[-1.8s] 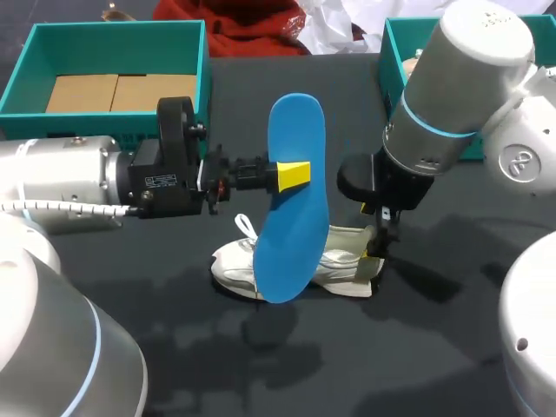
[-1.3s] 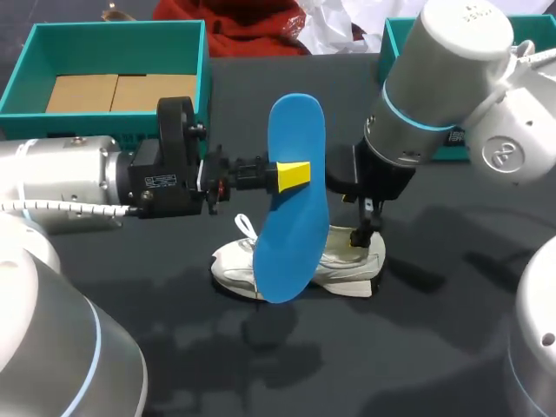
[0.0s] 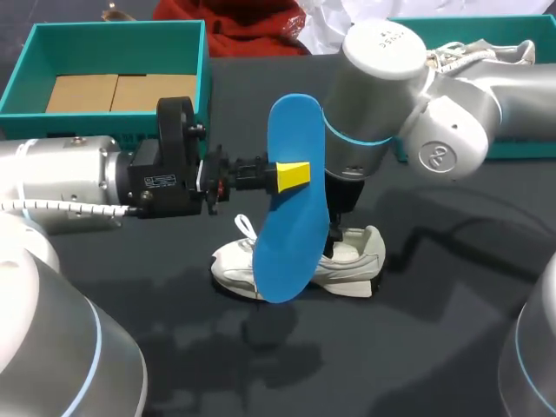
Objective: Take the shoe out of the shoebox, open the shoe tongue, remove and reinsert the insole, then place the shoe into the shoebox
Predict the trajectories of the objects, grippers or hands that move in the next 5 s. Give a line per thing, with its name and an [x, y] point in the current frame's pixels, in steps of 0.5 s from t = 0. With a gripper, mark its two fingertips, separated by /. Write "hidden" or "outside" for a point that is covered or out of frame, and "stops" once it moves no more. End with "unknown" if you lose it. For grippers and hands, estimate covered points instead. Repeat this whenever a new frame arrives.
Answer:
white sneaker: [298, 263] [298, 263] [300, 259] [311, 246] [322, 242] [325, 240] [323, 241] [320, 248] [322, 252] [323, 256] [326, 258]
robot's right gripper: [317, 261]/[314, 222] [314, 253]/[313, 232] [313, 243]/[313, 241] [333, 228]/[334, 227] [338, 228]/[339, 227] [338, 225]/[340, 224] [329, 230]/[331, 230] [338, 240]/[340, 239] [339, 248]/[341, 247] [341, 257]/[343, 257] [337, 262]/[347, 262]

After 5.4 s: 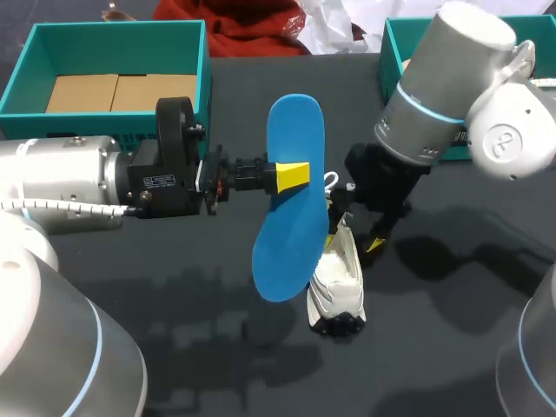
blue and black insole: [294, 201] [294, 201] [294, 201] [290, 179] [288, 149] [296, 125] [298, 109] [296, 109] [295, 109] [299, 114] [310, 122]
robot's left gripper: [308, 170]/[309, 171] [308, 170]/[308, 171] [308, 170]/[308, 171] [307, 164]/[308, 166] [305, 135]/[305, 139] [316, 117]/[316, 121] [310, 106]/[310, 110] [322, 106]/[321, 110] [319, 120]/[319, 123] [319, 120]/[319, 123] [331, 136]/[331, 138]
robot's right gripper: [325, 248]/[360, 250] [346, 234]/[384, 244] [362, 206]/[389, 226] [368, 203]/[392, 230] [377, 169]/[395, 207] [377, 164]/[390, 204] [382, 120]/[385, 168] [383, 116]/[383, 164] [374, 89]/[370, 138] [365, 86]/[358, 133] [348, 84]/[348, 127]

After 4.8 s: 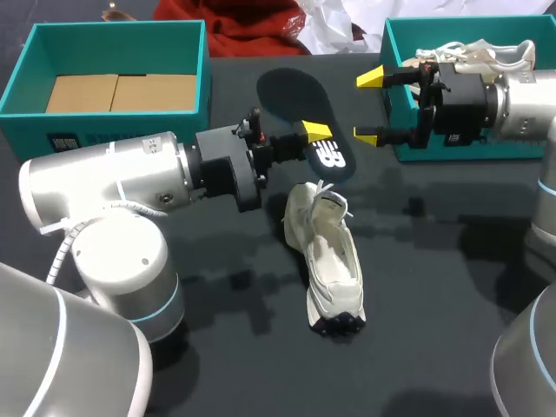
blue and black insole: [307, 122] [315, 123] [324, 124] [331, 125] [334, 131] [335, 129] [337, 131] [341, 139] [341, 145] stops
robot's left gripper: [329, 135]/[329, 138] [337, 138]/[337, 140] [347, 141]/[346, 143] [355, 142]/[354, 144] [359, 148]/[358, 150] [361, 150]/[359, 152] [355, 132]/[350, 148] [312, 96]/[302, 137] [284, 91]/[273, 132] [280, 65]/[258, 104] [290, 33]/[260, 75]
robot's right gripper: [356, 86]/[354, 130] [342, 89]/[344, 129] [338, 92]/[340, 129] [332, 103]/[332, 122] [331, 104]/[331, 119] [330, 112]/[330, 114] [331, 113]/[331, 115] [336, 127]/[336, 130] stops

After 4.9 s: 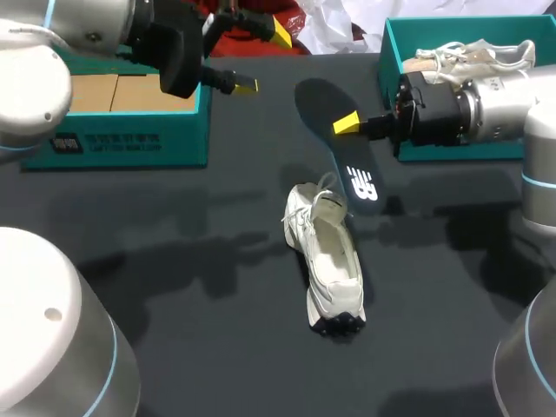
robot's left gripper: [287, 46]/[257, 85] [307, 10]/[266, 49] [330, 1]/[278, 34] [363, 19]/[305, 36] [374, 33]/[316, 33] [383, 33]/[325, 30] [335, 41]/[275, 45] [315, 40]/[259, 60] [299, 59]/[250, 86] [285, 67]/[246, 103] [272, 84]/[246, 123]

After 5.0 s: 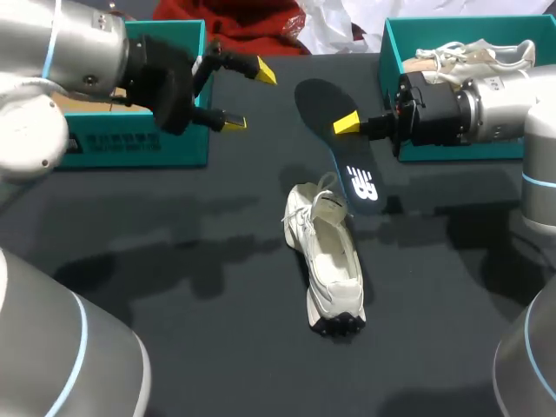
blue and black insole: [341, 145] [341, 145] [336, 148] [333, 152] [333, 153] [333, 152] [331, 151] [322, 156] [300, 177] [288, 196] [297, 211]
robot's left gripper: [272, 84]/[246, 123] [275, 101]/[262, 139] [285, 105]/[280, 143] [307, 118]/[303, 136] [316, 117]/[313, 131] [323, 120]/[321, 128] [326, 123]/[325, 125] [315, 126]/[314, 128] [294, 149]/[294, 151] [279, 159]/[279, 161] [298, 178]/[297, 181]
robot's right gripper: [334, 131]/[334, 133] [334, 131]/[334, 133] [328, 131]/[328, 134] [324, 138]/[324, 140] [325, 138]/[325, 140] [325, 138]/[325, 140] [326, 138]/[326, 140] [341, 128]/[339, 151] [358, 125]/[355, 158] [370, 142]/[372, 157] [390, 169]/[389, 171]

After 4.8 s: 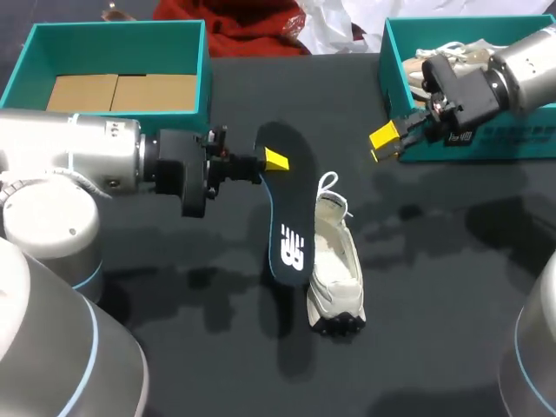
blue and black insole: [288, 202] [309, 223] [331, 250] [340, 259] [349, 238] [363, 241] [363, 241] [361, 242] [356, 246] [351, 251] [352, 255]
robot's left gripper: [287, 168]/[286, 171] [303, 190]/[302, 192] [315, 217]/[314, 220] [323, 229]/[323, 233] [326, 231]/[326, 234] [336, 239]/[336, 243] [354, 243]/[354, 246] [352, 247]/[352, 250] [351, 254]/[351, 257] stops
robot's right gripper: [371, 146]/[373, 158] [416, 191]/[412, 182] [421, 204]/[410, 185] [424, 226]/[415, 203] [419, 245]/[405, 212] [417, 257]/[402, 220] [407, 273]/[393, 233] [408, 276]/[393, 234] [401, 286]/[384, 243] [397, 287]/[382, 245] [387, 284]/[373, 243]

